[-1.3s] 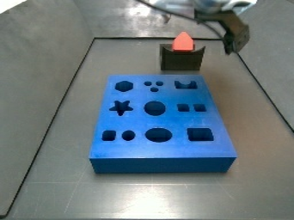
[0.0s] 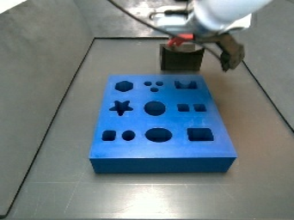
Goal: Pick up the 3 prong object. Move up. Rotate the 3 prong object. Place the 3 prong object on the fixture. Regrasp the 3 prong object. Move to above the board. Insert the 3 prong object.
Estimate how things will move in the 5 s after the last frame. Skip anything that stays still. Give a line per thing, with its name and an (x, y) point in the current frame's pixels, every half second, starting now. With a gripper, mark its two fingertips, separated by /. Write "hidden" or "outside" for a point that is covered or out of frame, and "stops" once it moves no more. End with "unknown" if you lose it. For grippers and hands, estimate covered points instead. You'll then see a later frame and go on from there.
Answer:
red three-prong object: (183, 37) (184, 14) hidden hidden hidden hidden hidden (143, 1) (144, 3) (146, 13) (148, 27)
gripper: (187, 39)/(175, 39) (189, 17)/(176, 17) outside outside outside outside outside outside outside (161, 4)/(138, 2) (162, 27)/(142, 25)

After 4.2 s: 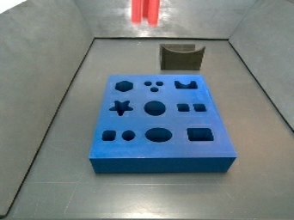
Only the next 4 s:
red three-prong object: (145, 5) (147, 18) (149, 32) (151, 43) (153, 54) (152, 60) (151, 63) (153, 63) (155, 64)
gripper: outside (160, 20)/(139, 18) (163, 32)/(144, 29) (165, 44)/(150, 39) (162, 58)/(151, 51) (158, 64)/(148, 56) (159, 65)/(149, 58) (160, 65)/(150, 57) (162, 68)/(152, 60)

